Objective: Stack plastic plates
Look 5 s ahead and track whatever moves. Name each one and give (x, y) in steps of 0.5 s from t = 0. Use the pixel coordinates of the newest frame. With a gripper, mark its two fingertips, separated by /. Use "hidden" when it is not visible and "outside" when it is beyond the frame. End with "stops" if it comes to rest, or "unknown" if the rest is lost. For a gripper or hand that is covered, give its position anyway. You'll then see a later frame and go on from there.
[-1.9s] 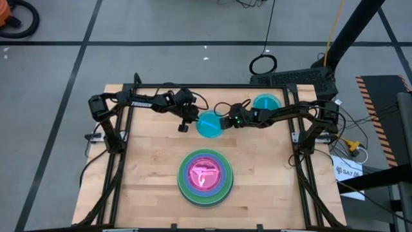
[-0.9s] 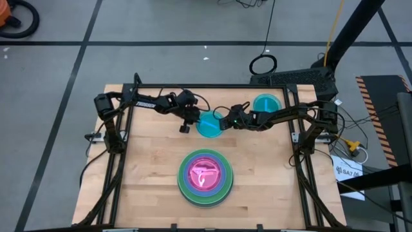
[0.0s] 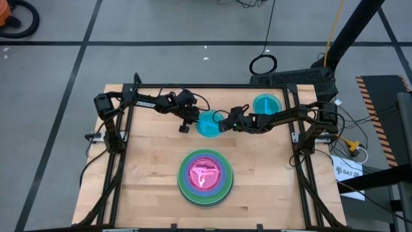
translucent blue plate: (210, 124) (209, 123) (208, 123) (207, 124) (207, 125) (207, 124) (208, 122) (206, 121) (202, 137) (200, 153) (203, 167)
robot's left gripper: (199, 120)/(198, 122) (198, 120)/(198, 123) (198, 120)/(198, 123) (198, 120)/(198, 123) (198, 120)/(198, 122) (199, 118)/(198, 120) (196, 107)/(195, 110) (191, 97)/(191, 99) stops
robot's right gripper: (222, 122)/(227, 121) (222, 123)/(227, 123) (217, 124)/(222, 124) (218, 124)/(221, 124) (219, 123)/(220, 123) (220, 123)/(220, 123) (221, 119)/(221, 119) (219, 115)/(219, 115) (214, 128)/(214, 128) (214, 143)/(214, 143) (216, 157)/(216, 157)

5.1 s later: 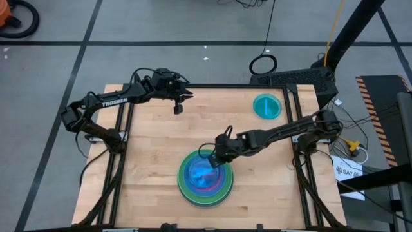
robot's right gripper: (215, 160)/(215, 160) (217, 162)/(217, 162) (214, 161)/(218, 159) (215, 162)/(220, 160) (233, 149)/(238, 147) (256, 122)/(258, 118) (255, 112)/(259, 108) (250, 110)/(255, 107) (252, 111)/(256, 108) stops

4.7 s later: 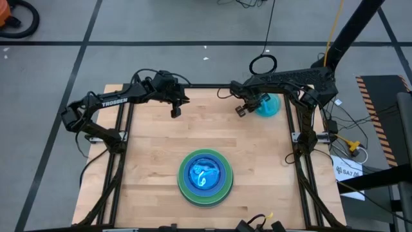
translucent blue plate: (267, 104) (262, 104) (247, 105) (229, 117) (214, 152) (206, 174) stops
robot's left gripper: (189, 100)/(189, 102) (188, 100)/(189, 102) (190, 119)/(190, 121) (191, 137)/(191, 139) (184, 147)/(183, 149) (175, 167)/(174, 170) (175, 165)/(174, 168) (176, 163)/(175, 166) (178, 150)/(177, 153) (170, 131)/(169, 134) (174, 136)/(173, 139)
robot's right gripper: (254, 110)/(254, 110) (253, 110)/(253, 110) (243, 115)/(243, 115) (232, 130)/(232, 130) (228, 162)/(228, 162) (224, 185)/(224, 185) (217, 182)/(217, 181) (216, 180)/(213, 176) (214, 159)/(212, 155) (222, 133)/(222, 133) (239, 126)/(239, 125)

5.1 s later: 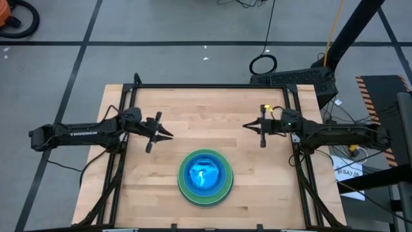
robot's left gripper: (173, 136)/(173, 139) (171, 131)/(170, 134) (168, 128)/(167, 131) (161, 127)/(161, 130) (161, 129)/(161, 132) (161, 121)/(161, 123) stops
robot's right gripper: (242, 125)/(242, 125) (252, 122)/(252, 122) (256, 120)/(256, 120) (259, 120)/(259, 120) (259, 120)/(259, 120) (260, 118)/(260, 118) (260, 118)/(260, 118) (261, 116)/(261, 116) (260, 119)/(260, 119) stops

